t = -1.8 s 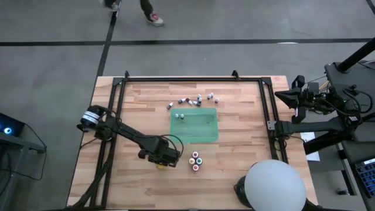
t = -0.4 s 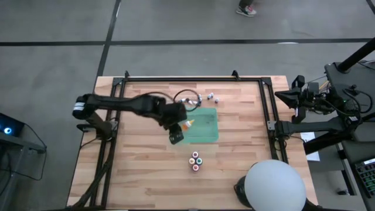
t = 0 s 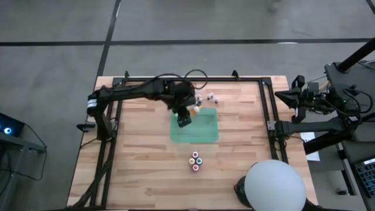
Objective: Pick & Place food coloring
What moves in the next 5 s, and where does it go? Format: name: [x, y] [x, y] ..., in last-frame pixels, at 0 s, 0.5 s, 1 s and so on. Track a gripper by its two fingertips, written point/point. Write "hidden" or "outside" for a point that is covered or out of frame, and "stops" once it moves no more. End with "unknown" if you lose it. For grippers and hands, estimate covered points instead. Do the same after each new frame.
orange squeeze bottle: [194, 111] [198, 105] stops
robot's left gripper: [188, 113]/[189, 117] [192, 107]/[193, 111] [194, 104]/[196, 108] [195, 105]/[196, 110] [195, 104]/[196, 109] stops
robot's right gripper: [274, 94]/[274, 93] [274, 94]/[274, 93] [274, 93]/[274, 93] [275, 91]/[275, 91] [275, 81]/[275, 81] [251, 86]/[252, 83] [240, 97]/[242, 86] [228, 104]/[229, 92] [216, 106]/[216, 95] [204, 106]/[205, 93] [202, 107]/[202, 96]

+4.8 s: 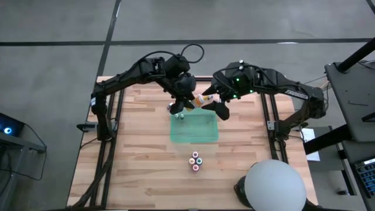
orange squeeze bottle: [196, 103] [196, 103] [196, 103] [196, 103] [199, 104] [205, 105] [208, 105] [210, 105] hidden hidden hidden
robot's left gripper: [195, 102]/[194, 107] [195, 102]/[194, 107] [195, 102]/[194, 107] [195, 102]/[194, 107] [193, 99]/[192, 108] [190, 98]/[189, 107] [187, 96]/[186, 105] [185, 97]/[184, 106] [178, 98]/[179, 107] stops
robot's right gripper: [202, 107]/[202, 96] [202, 106]/[202, 96] [201, 104]/[202, 98] [201, 103]/[201, 99] [203, 105]/[204, 101] [209, 103]/[210, 99] [211, 104]/[213, 101] [208, 107]/[210, 104] [209, 109]/[211, 106] stops

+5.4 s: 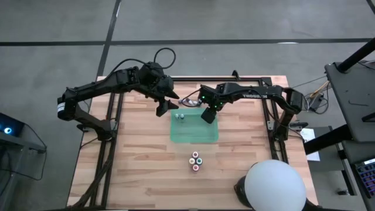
robot's left gripper: [178, 98]/[179, 106] [178, 98]/[179, 106] [178, 98]/[179, 106] [178, 98]/[179, 106] [177, 95]/[178, 103] [170, 96]/[171, 100] [159, 91]/[161, 95] [156, 94]/[159, 101] [160, 93]/[164, 99] [155, 98]/[159, 104] [153, 101]/[158, 106]
robot's right gripper: [208, 113]/[212, 108] [208, 109]/[212, 104] [209, 112]/[210, 109] [210, 118]/[210, 118] [209, 118]/[209, 118] [208, 115]/[208, 115] [208, 112]/[208, 112] [215, 105]/[215, 105] [229, 93]/[229, 93] [228, 88]/[228, 88] [227, 86]/[227, 86]

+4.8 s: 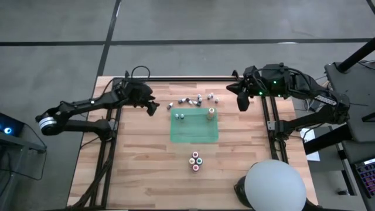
small purple food coloring bottle: [170, 106] [170, 106] [170, 106] [170, 106] [170, 106] [170, 106] [170, 106] [170, 106] [170, 106] [171, 102] [177, 92]
robot's left gripper: [155, 98]/[159, 103] [154, 100]/[159, 104] [155, 102]/[161, 107] [160, 104]/[166, 108] [163, 106]/[169, 111] [166, 105]/[172, 109] [167, 105]/[172, 109] [168, 106]/[171, 108] [169, 106]/[170, 107] [170, 101]/[171, 103] [172, 88]/[173, 89]

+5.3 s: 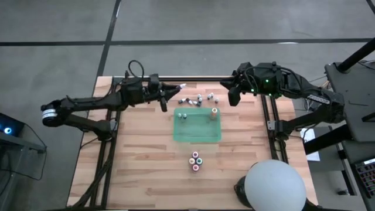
small purple food coloring bottle: [180, 87] [189, 90] [193, 93] [194, 93] [195, 94] [195, 94] [195, 94] [195, 95] [195, 98] [197, 101] [199, 104]
robot's left gripper: [179, 86]/[180, 88] [189, 90]/[189, 92] [193, 92]/[193, 94] [193, 93]/[193, 95] [193, 93]/[193, 95] [193, 94]/[193, 96] [193, 93]/[193, 95] [193, 93]/[193, 95] [193, 91]/[193, 97] [180, 90]/[181, 95] [175, 88]/[176, 94]
robot's right gripper: [219, 82]/[221, 80] [211, 90]/[213, 84] [201, 96]/[203, 90] [197, 96]/[198, 89] [195, 97]/[196, 91] [195, 96]/[196, 91] [195, 96]/[196, 92] [195, 95]/[195, 93] [195, 96]/[196, 95] [197, 101]/[198, 100] [200, 104]/[200, 102]

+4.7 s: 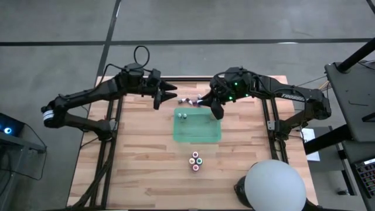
small purple food coloring bottle: [197, 103] [200, 105] [200, 108] [197, 111] [196, 112] hidden hidden hidden hidden hidden hidden
robot's right gripper: [199, 103]/[199, 102] [201, 103]/[201, 102] [199, 108]/[199, 107] [197, 112]/[198, 110] [196, 116]/[197, 114] [197, 113]/[197, 112] [195, 113]/[195, 112] [192, 114]/[192, 112] [190, 114]/[190, 113] stops

